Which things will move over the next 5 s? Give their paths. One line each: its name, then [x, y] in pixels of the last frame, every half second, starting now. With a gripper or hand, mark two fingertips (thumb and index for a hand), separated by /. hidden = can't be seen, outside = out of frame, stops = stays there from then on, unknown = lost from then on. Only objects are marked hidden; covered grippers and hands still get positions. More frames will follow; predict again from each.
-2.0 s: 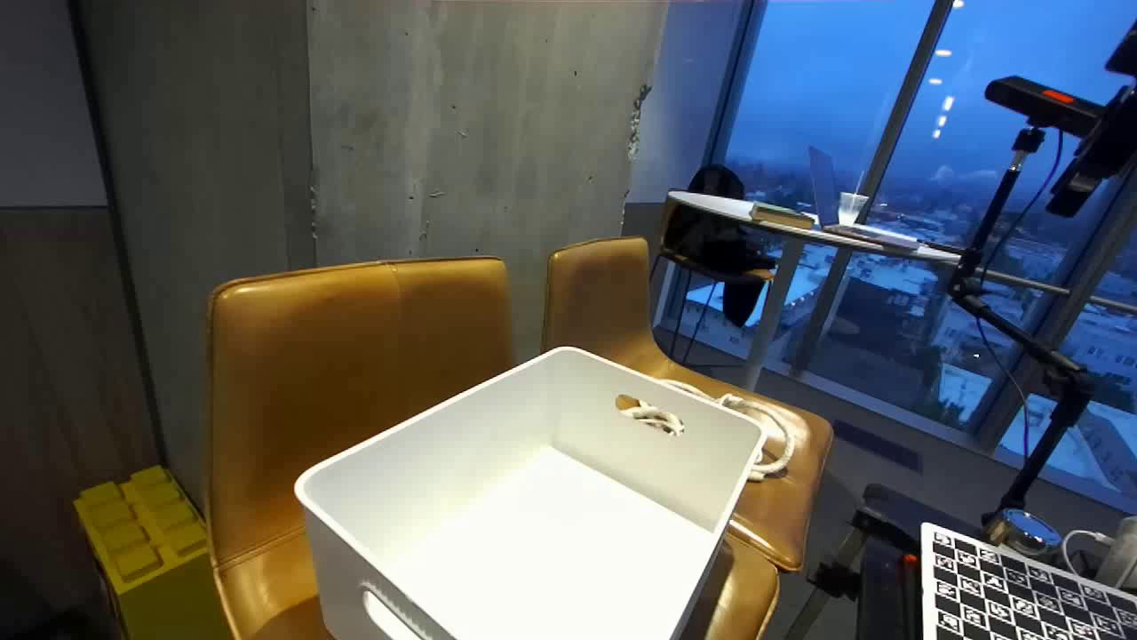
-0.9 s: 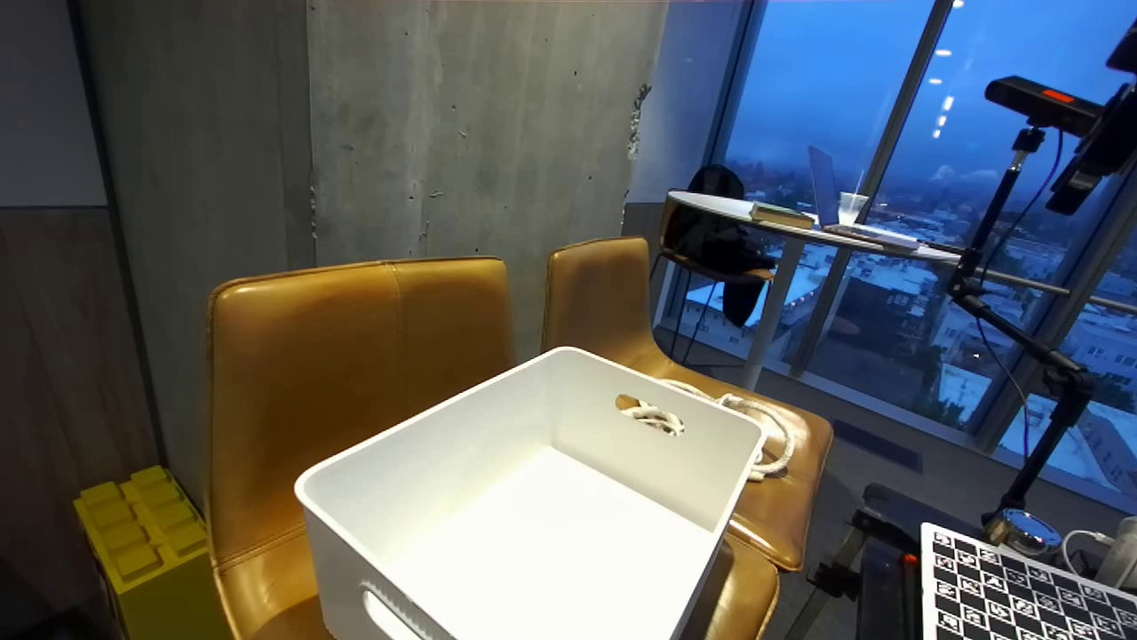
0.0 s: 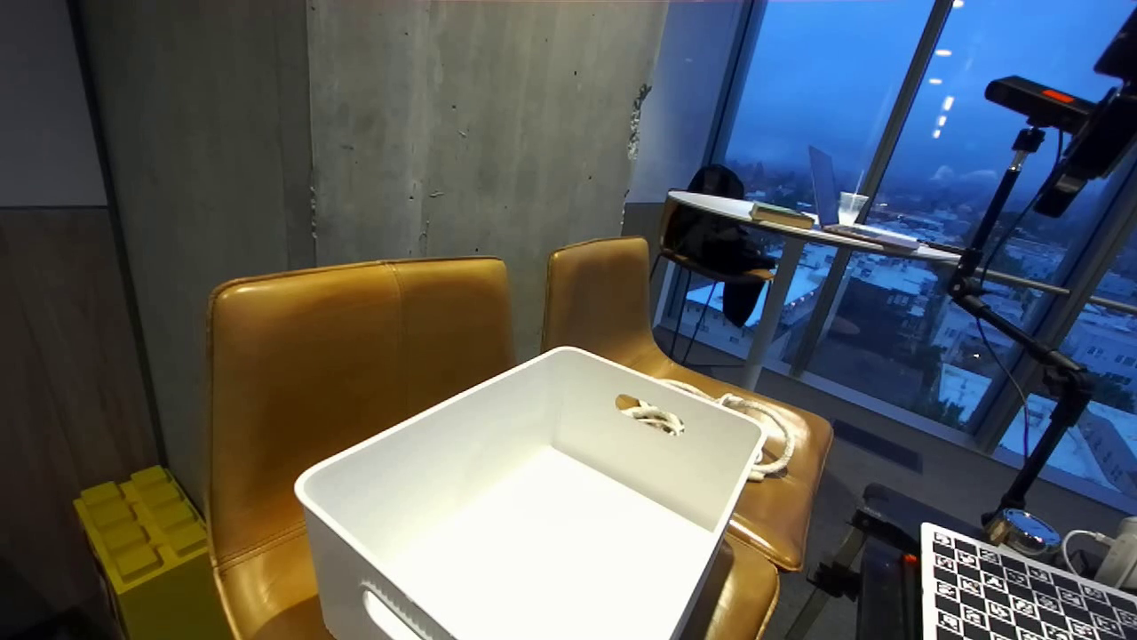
thick braided grey-white rope: [736, 432] [736, 432] [736, 432] [736, 432] [736, 432] [736, 432] [736, 432] [737, 432] [752, 427] [764, 374] [759, 270]
operator's hand: outside outside [1124, 347]/[1107, 356] [1115, 374]/[1099, 386] [1107, 402]/[1090, 415] [1107, 408]/[1087, 419] [1112, 408]/[1091, 417] [1117, 411]/[1096, 420] outside outside outside
gripper: [1052, 194]/[1047, 212] [964, 215]/[945, 235] [889, 270]/[866, 284] [835, 325]/[812, 341] [804, 366]/[781, 385] [795, 393]/[770, 414] [775, 401]/[754, 420] [771, 426]/[764, 432] [789, 420]/[788, 422] [799, 333]/[798, 335] [801, 193]/[799, 194]

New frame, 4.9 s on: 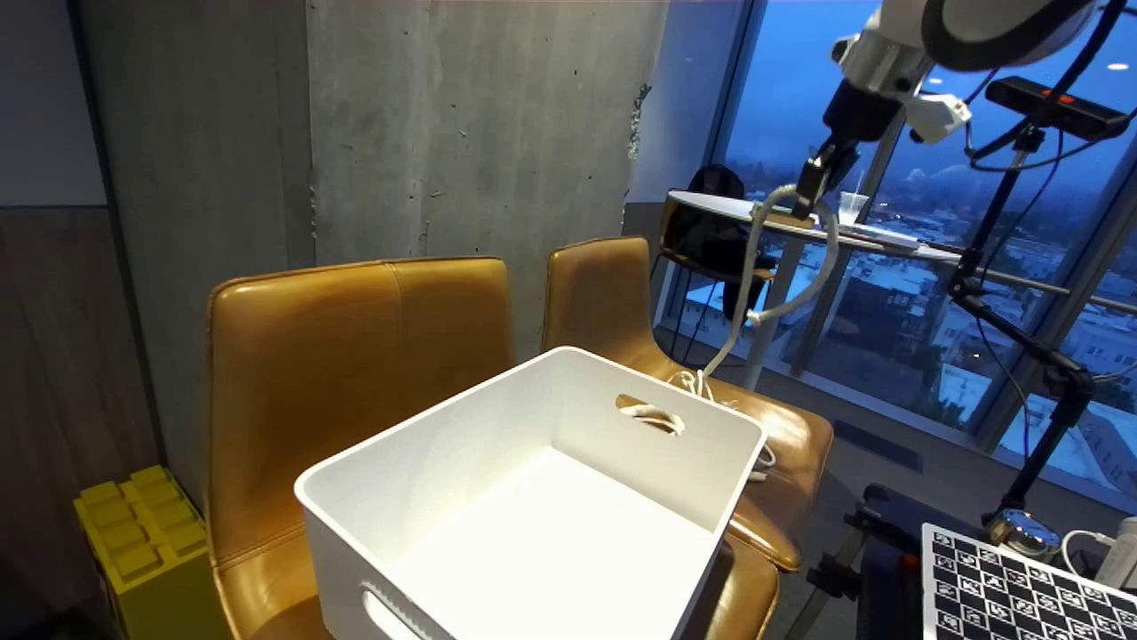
thick braided grey-white rope: [764, 290] [729, 150] [681, 156] [774, 247] [760, 282] [660, 452] [577, 574] stops
operator's hand: outside outside outside outside outside outside outside [1127, 348]/[1112, 355] [1096, 376]/[1073, 390] [1064, 381]/[1035, 394] [1058, 401]/[1033, 413]
gripper: [801, 213]/[799, 214] [790, 56]/[788, 56] outside [813, 113]/[811, 114] [819, 172]/[817, 175] [730, 180]/[722, 183] [720, 219]/[689, 236] [770, 250]/[740, 273] [773, 293]/[745, 314] [728, 326]/[710, 352] [698, 342]/[692, 371]

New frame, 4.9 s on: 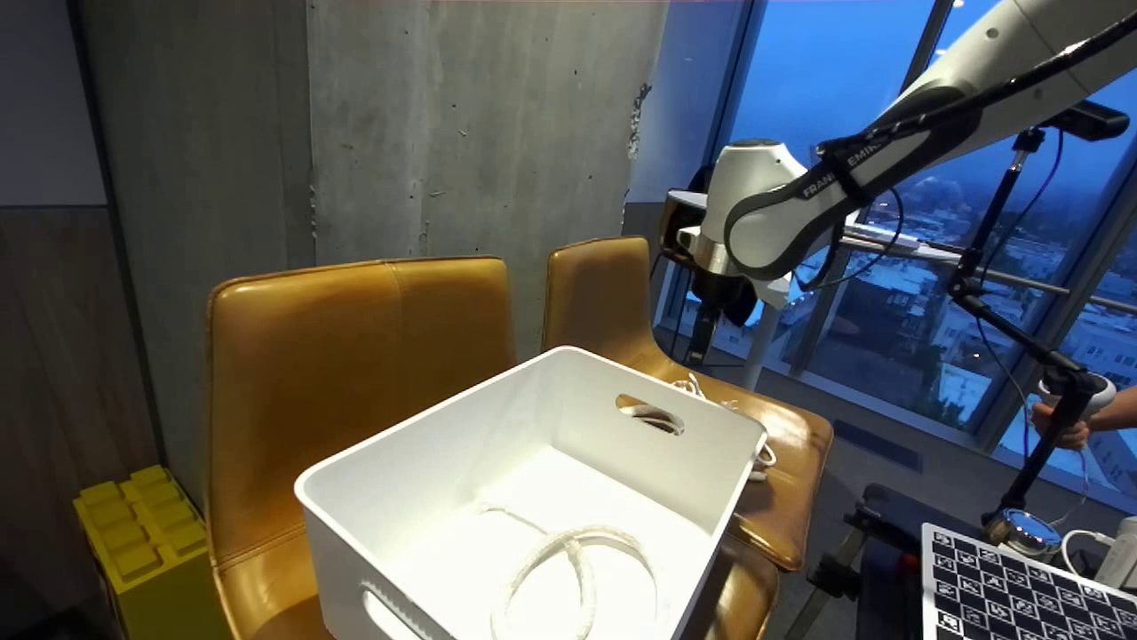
thick white rope: [657, 423] [657, 423] [657, 423] [657, 423] [657, 423] [657, 423] [661, 412] [672, 380] [688, 314] [712, 214] [746, 127]
operator's hand: [1059, 398]/[1034, 411] [1057, 407]/[1031, 419] [1054, 416]/[1028, 428] [1051, 422]/[1024, 436] [1046, 424]/[1019, 438] [1054, 415]/[1029, 427] outside outside outside outside outside
gripper: [706, 336]/[697, 363] [676, 355]/[674, 386] [661, 371]/[661, 404] [654, 376]/[654, 409] [649, 385]/[649, 411] [651, 399]/[651, 406] [660, 379]/[659, 383] [685, 343]/[685, 347] [705, 260]/[705, 264] [738, 119]/[737, 122] outside

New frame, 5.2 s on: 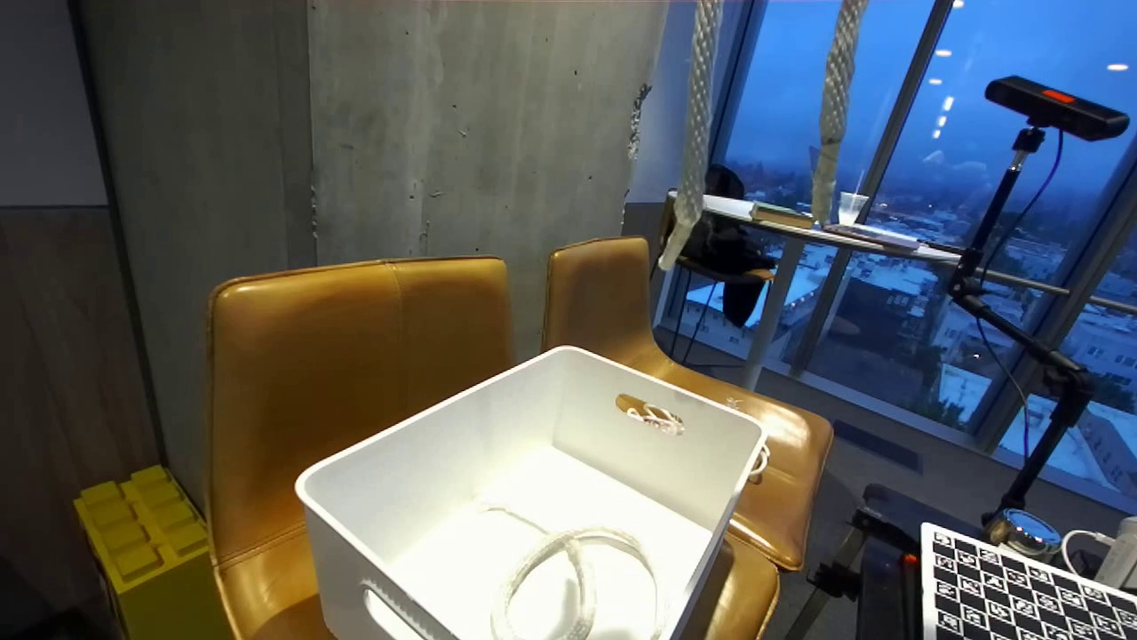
thick white rope: [760, 92] [719, 164] [654, 281] [608, 402] [568, 507] stops
operator's hand: outside outside outside outside outside [1120, 380]/[1103, 389] [1103, 414]/[1079, 426] [1094, 442]/[1066, 456] [1099, 453]/[1072, 469] [1109, 437]/[1085, 452] [1124, 394]/[1106, 407]
gripper: outside [755, 45]/[757, 48] [698, 130]/[699, 139] [735, 177]/[740, 203] [819, 253]/[826, 281] [827, 306]/[835, 331] [773, 372]/[780, 400] [725, 426]/[730, 458] [704, 454]/[707, 487] [704, 461]/[704, 476] [710, 462]/[710, 462]

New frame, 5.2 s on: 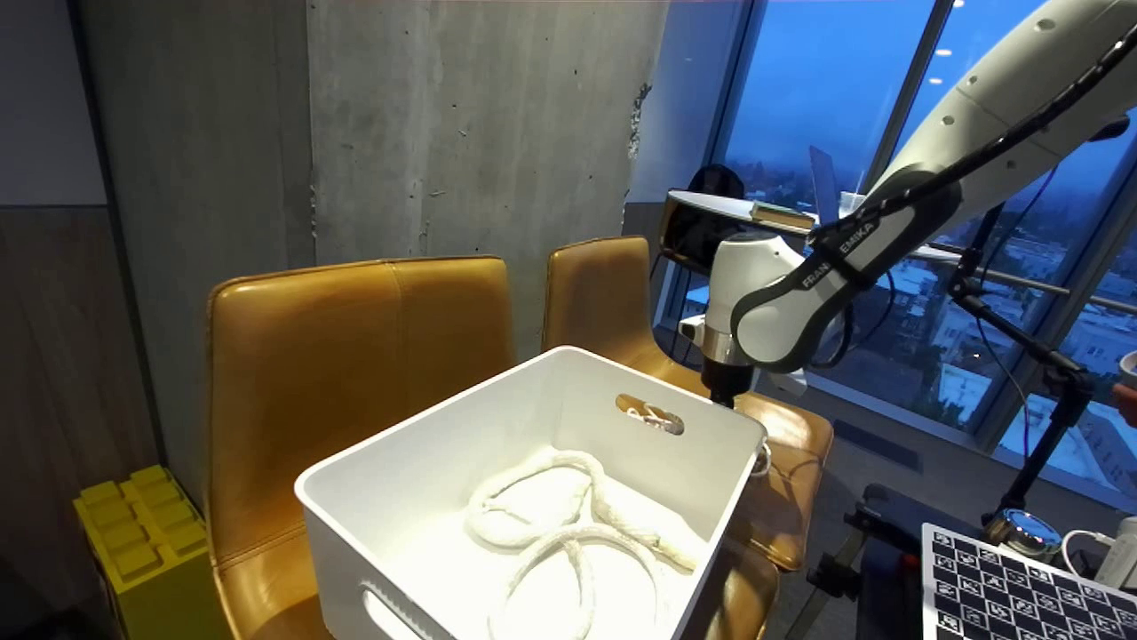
thin knotted white cord: [695, 439] [698, 392] [701, 300] [684, 214] [641, 160] [609, 142] [578, 153] [544, 180] [510, 206] [531, 222] [492, 240]
operator's hand: [1130, 377]/[1114, 389] [1127, 307]/[1108, 318] [1123, 247]/[1105, 263] [1121, 217]/[1103, 236] outside outside outside outside outside outside outside
gripper: [715, 448]/[715, 448] [725, 344]/[725, 344] [738, 193]/[738, 193] [743, 13]/[743, 13] outside outside outside outside outside outside outside

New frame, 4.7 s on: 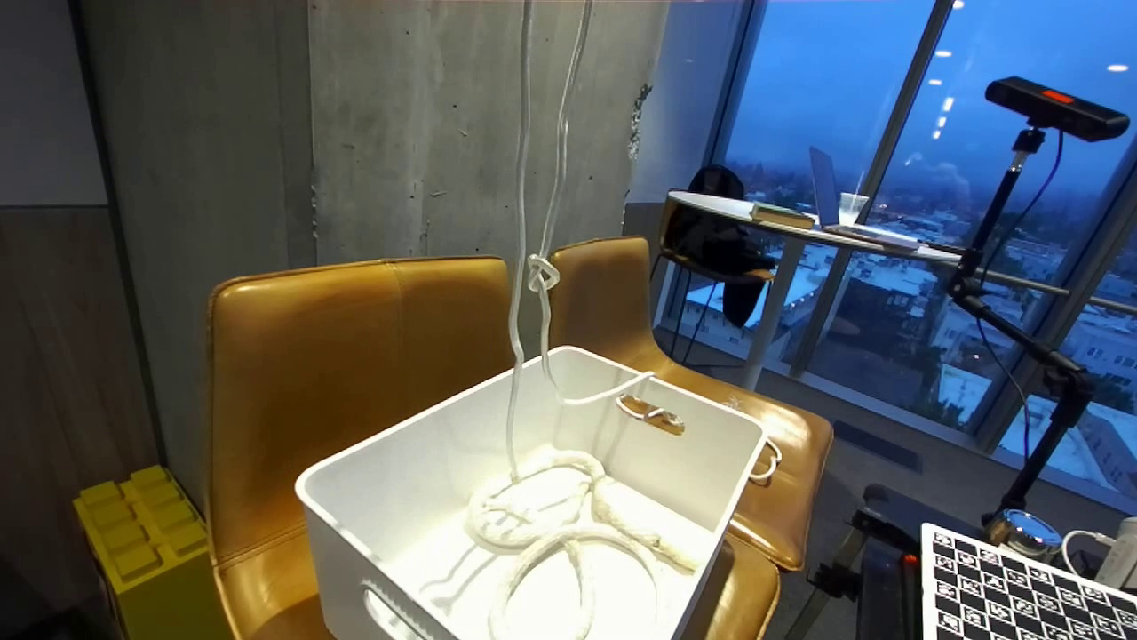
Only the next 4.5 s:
thin knotted white cord: [551, 228] [442, 250] [368, 282] [334, 343] [408, 461] [482, 578] [321, 552] [346, 413] [447, 357] [556, 347]
gripper: outside outside outside outside outside outside outside outside outside [617, 91]/[617, 91]

